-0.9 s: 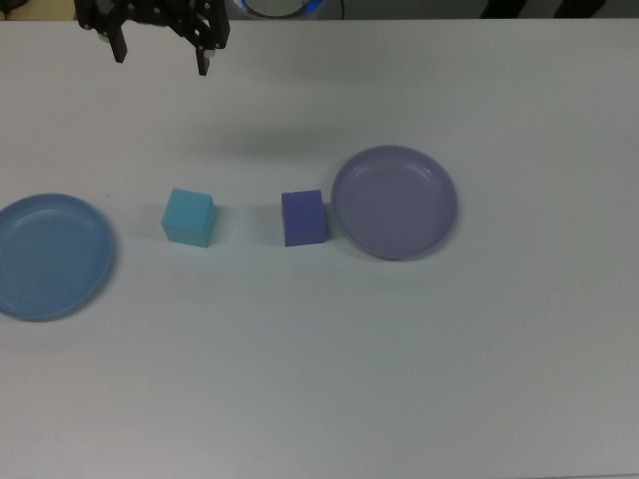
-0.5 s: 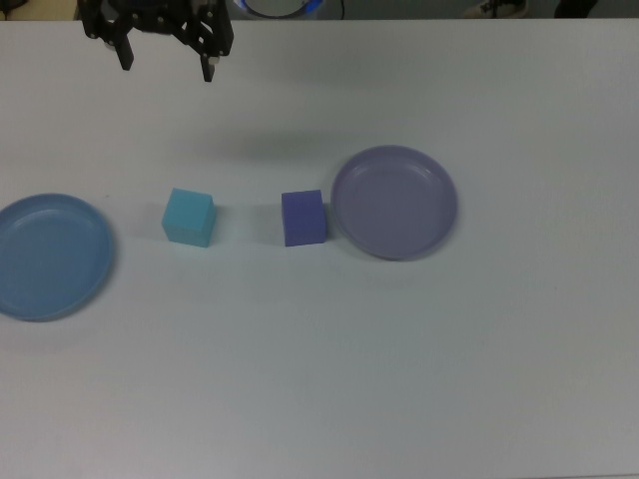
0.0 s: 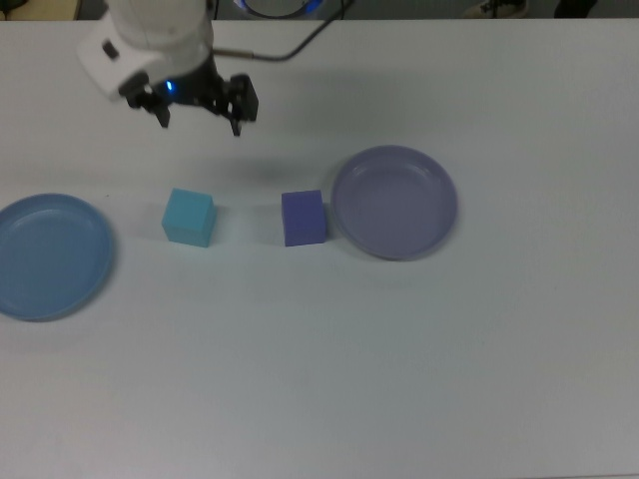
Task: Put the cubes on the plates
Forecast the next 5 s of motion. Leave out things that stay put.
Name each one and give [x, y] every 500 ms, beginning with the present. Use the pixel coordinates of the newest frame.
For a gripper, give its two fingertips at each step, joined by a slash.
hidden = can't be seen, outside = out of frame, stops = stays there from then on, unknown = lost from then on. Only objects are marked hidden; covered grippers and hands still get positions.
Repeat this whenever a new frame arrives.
light blue cube: [189, 218] [189, 218] [186, 218] [155, 219] [59, 215] [31, 232] [34, 248] stops
gripper: [170, 123]/[236, 130] [166, 176]/[226, 186] [164, 199]/[215, 210] [157, 202]/[192, 210] [46, 179]/[84, 191] [21, 217]/[57, 231] [3, 211]/[62, 233] [152, 187]/[217, 195] [270, 187]/[329, 186] [268, 205]/[325, 205] [278, 211]/[315, 212]

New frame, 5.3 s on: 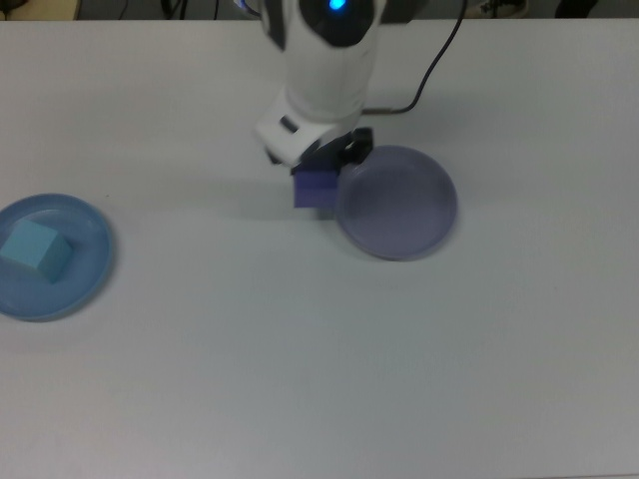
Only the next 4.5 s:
purple cube: [316, 181] [382, 178] [395, 195] stops
gripper: [294, 174]/[332, 174] [373, 163]/[409, 161] [376, 180]/[417, 180] [354, 153]/[414, 157] [270, 68]/[340, 74] [177, 33]/[252, 44] [191, 44]/[265, 51] [183, 45]/[258, 50] stops

